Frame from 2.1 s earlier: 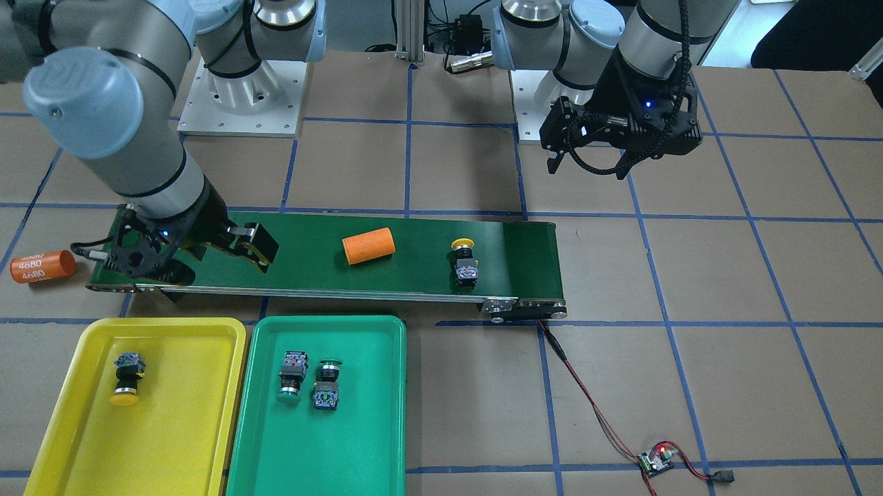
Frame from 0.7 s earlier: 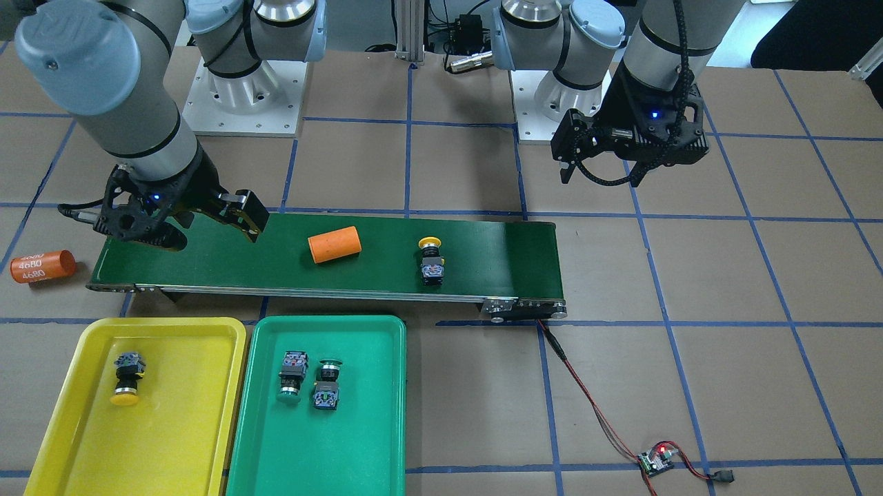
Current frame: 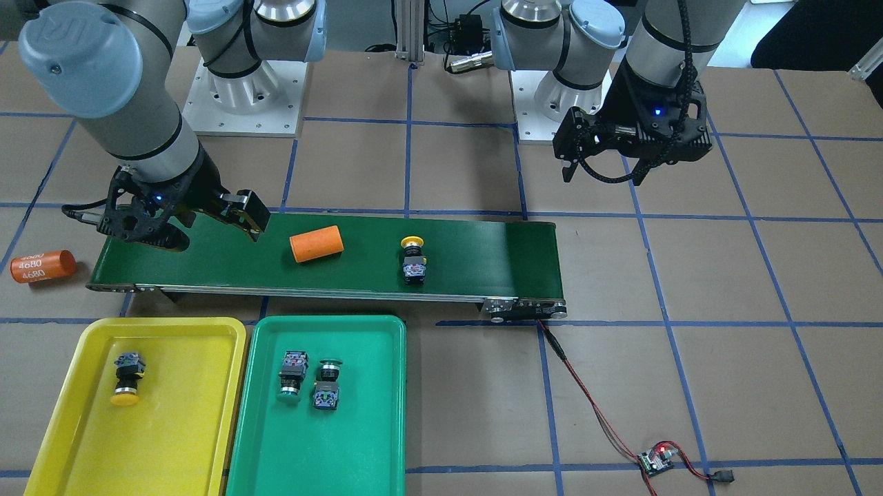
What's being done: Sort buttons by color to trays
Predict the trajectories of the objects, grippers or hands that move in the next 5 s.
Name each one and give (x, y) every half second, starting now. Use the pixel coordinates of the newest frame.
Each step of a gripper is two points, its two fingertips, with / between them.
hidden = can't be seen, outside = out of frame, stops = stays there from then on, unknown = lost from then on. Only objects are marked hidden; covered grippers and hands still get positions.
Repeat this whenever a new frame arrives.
yellow-capped push button: (413, 259) (402, 259) (391, 259) (379, 258) (367, 258) (356, 258) (345, 258) (334, 258) (322, 258) (293, 268) (264, 279)
plain orange cylinder: (316, 244) (304, 243) (293, 242) (281, 242) (269, 242) (258, 242) (246, 242) (234, 242) (221, 241) hidden hidden
robot's left gripper: (630, 183)/(567, 179) (631, 180)/(569, 176) (640, 178)/(577, 177) (652, 184)/(587, 184) stops
robot's right gripper: (254, 235)/(194, 221) (253, 236)/(193, 222) (254, 235)/(194, 222) (255, 235)/(196, 222) (260, 234)/(201, 221) (271, 239)/(215, 227) (305, 252)/(250, 244) (335, 262)/(283, 257) (341, 265)/(292, 261) (327, 263)/(300, 260) (307, 269)/(284, 266)

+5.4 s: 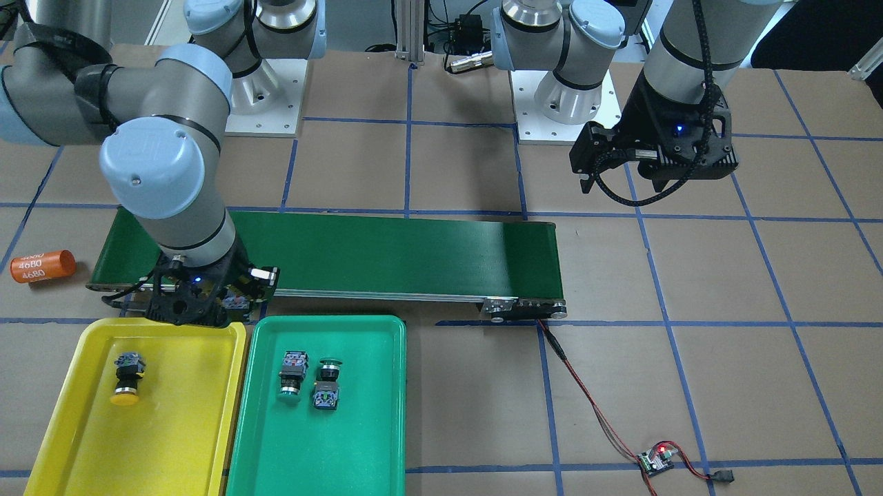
yellow-capped push button: (239, 289) (210, 342) (181, 394) stops
plain orange cylinder: hidden hidden (175, 237) (162, 237) (149, 237) (136, 236) (124, 235) (112, 234) (100, 233) (87, 261) (74, 290)
robot's right gripper: (256, 301)/(229, 298) (203, 366)/(175, 365) (197, 378)/(142, 373) (183, 350)/(118, 343) (192, 267)/(124, 260) (204, 170)/(136, 162) (214, 128)/(147, 121) (218, 130)/(152, 123) (235, 130)/(169, 124) stops

